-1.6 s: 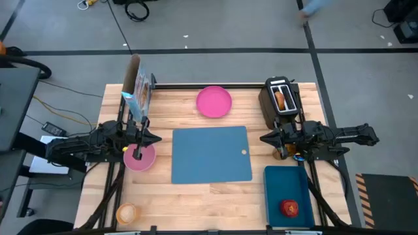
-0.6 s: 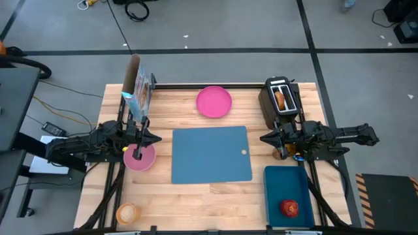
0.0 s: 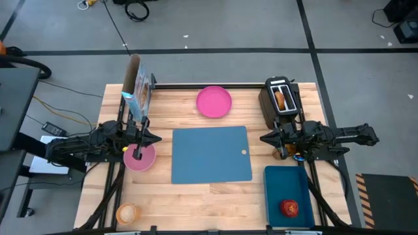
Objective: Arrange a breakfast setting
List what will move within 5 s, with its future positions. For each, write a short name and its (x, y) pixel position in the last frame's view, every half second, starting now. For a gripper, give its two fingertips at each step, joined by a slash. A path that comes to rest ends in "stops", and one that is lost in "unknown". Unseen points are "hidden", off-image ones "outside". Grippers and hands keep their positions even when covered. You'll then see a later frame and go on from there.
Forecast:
pink bowl: (140, 156) (140, 156) (140, 156) (140, 156) (140, 156) (140, 156) (141, 156) (149, 154) (170, 152) (191, 150) (208, 149)
robot's left gripper: (162, 139)/(162, 139) (158, 138)/(158, 138) (162, 161)/(162, 161) (157, 179)/(157, 179) (145, 168)/(146, 171) (150, 163)/(154, 170) (152, 165)/(156, 171) (155, 168)/(155, 169) (191, 161)/(191, 161) (204, 160)/(204, 160) (205, 163)/(205, 164)
robot's right gripper: (260, 139)/(260, 138) (260, 139)/(260, 138) (260, 139)/(260, 138) (260, 138)/(260, 136) (266, 134)/(265, 132) (248, 143)/(248, 141) (243, 146)/(242, 144) (244, 142)/(244, 139) (241, 136)/(241, 133) (238, 145)/(238, 143) (237, 147)/(237, 144)

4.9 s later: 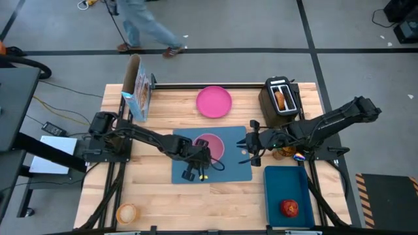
pink bowl: (208, 149) (209, 149) (210, 150) (210, 150) (210, 150) (210, 150) (210, 150) (210, 150) (210, 150) (215, 146) (216, 144)
pink plate: (214, 102) (214, 102) (214, 102) (214, 102) (214, 102) (215, 102) (217, 101) (203, 113) (183, 158) (183, 169) (188, 169)
robot's left gripper: (205, 163)/(204, 164) (205, 164)/(205, 166) (205, 158)/(202, 165) (195, 146)/(192, 155) (184, 141)/(183, 149) (185, 141)/(183, 148) (184, 139)/(183, 146) (172, 130)/(170, 139) (152, 118)/(150, 128) (155, 122)/(153, 131) (158, 124)/(156, 133)
robot's right gripper: (237, 146)/(237, 144) (236, 147)/(236, 144) (236, 143)/(236, 138) (229, 131)/(231, 124) (219, 120)/(219, 113) (217, 121)/(217, 117) (216, 114)/(216, 114) (203, 129)/(203, 128) (187, 181)/(187, 180) (195, 186)/(194, 185) (196, 185)/(196, 184)

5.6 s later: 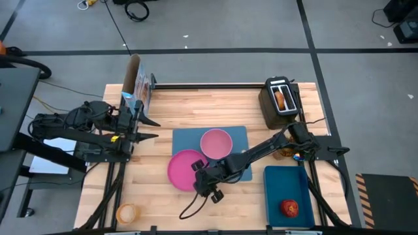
blue cereal box: (137, 89) (137, 89) (137, 89) (137, 89) (137, 89) (137, 88) (142, 86) (155, 81) (167, 76) (190, 99) (197, 111)
robot's left gripper: (161, 126)/(159, 135) (160, 115)/(160, 123) (138, 106)/(145, 114) (123, 108)/(136, 113) (125, 105)/(139, 109) (125, 99)/(138, 102) (132, 91)/(143, 94) (138, 89)/(138, 89) (154, 81)/(155, 82) (171, 106)/(171, 107) (174, 113)/(174, 114)
robot's right gripper: (199, 189)/(196, 184) (212, 163)/(210, 155) (221, 151)/(221, 143) (221, 142)/(221, 135) (221, 144)/(221, 137) (221, 147)/(221, 139) (231, 157)/(230, 149) (233, 153)/(233, 145) (219, 139)/(220, 131) (215, 133)/(216, 118) (220, 137)/(218, 121)

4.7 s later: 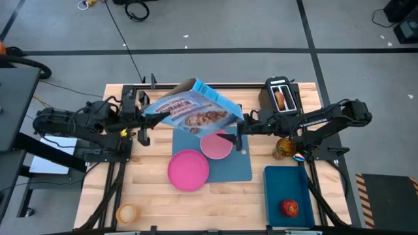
blue cereal box: (195, 109) (199, 113) (204, 112) (206, 109) (216, 116) (229, 122) (241, 125) (253, 127) (250, 133) (244, 142) (241, 143)
robot's left gripper: (171, 112)/(171, 112) (173, 113)/(173, 113) (179, 114)/(180, 115) (181, 113)/(182, 115) (168, 105)/(169, 117) (158, 110)/(160, 123) (177, 122)/(178, 134) (191, 126)/(193, 137) (196, 132)/(198, 142) stops
robot's right gripper: (216, 134)/(217, 119) (222, 142)/(218, 125) (224, 129)/(222, 112) (228, 120)/(227, 110) (239, 121)/(238, 114) (256, 130)/(254, 124) (274, 128)/(273, 123) (276, 130)/(275, 125) (268, 136)/(266, 130) (263, 138)/(261, 132) (260, 137)/(258, 131)

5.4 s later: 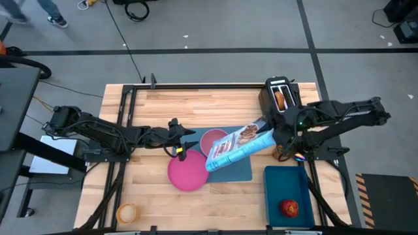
blue cereal box: (240, 144) (237, 142) (239, 141) (238, 141) (237, 142) (234, 142) (231, 142) (229, 141) (228, 141) (230, 141) (234, 143)
robot's right gripper: (259, 139)/(256, 134) (256, 138)/(253, 133) (259, 137)/(256, 132) (258, 137)/(256, 132) (258, 138)/(255, 133) (254, 138)/(251, 133) (249, 137)/(246, 132) (250, 137)/(247, 132) (250, 136)/(247, 131) (253, 135)/(250, 130) (257, 136)/(254, 130)

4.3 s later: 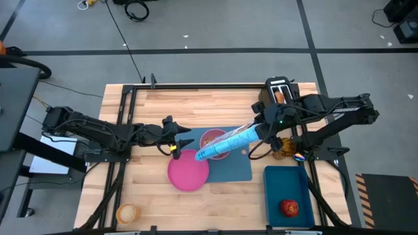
blue cereal box: (229, 140) (232, 142) (236, 144) (235, 142) (240, 131) (246, 130) (254, 129) (259, 122) (259, 119) (249, 116) (241, 104)
robot's left gripper: (191, 130)/(194, 140) (191, 130)/(194, 140) (191, 130)/(194, 140) (192, 130)/(194, 139) (187, 132)/(188, 143) (187, 135)/(188, 146) (181, 142)/(180, 154) (198, 138)/(199, 150) (224, 118)/(226, 134) (235, 110)/(236, 125) (231, 111)/(231, 114)
robot's right gripper: (251, 135)/(249, 129) (255, 135)/(252, 129) (259, 138)/(256, 132) (257, 138)/(255, 132) (261, 130)/(260, 124) (265, 132)/(264, 126) (270, 132)/(269, 126) (277, 126)/(276, 120) (281, 125)/(280, 118) (268, 124)/(267, 118) (263, 124)/(263, 111)

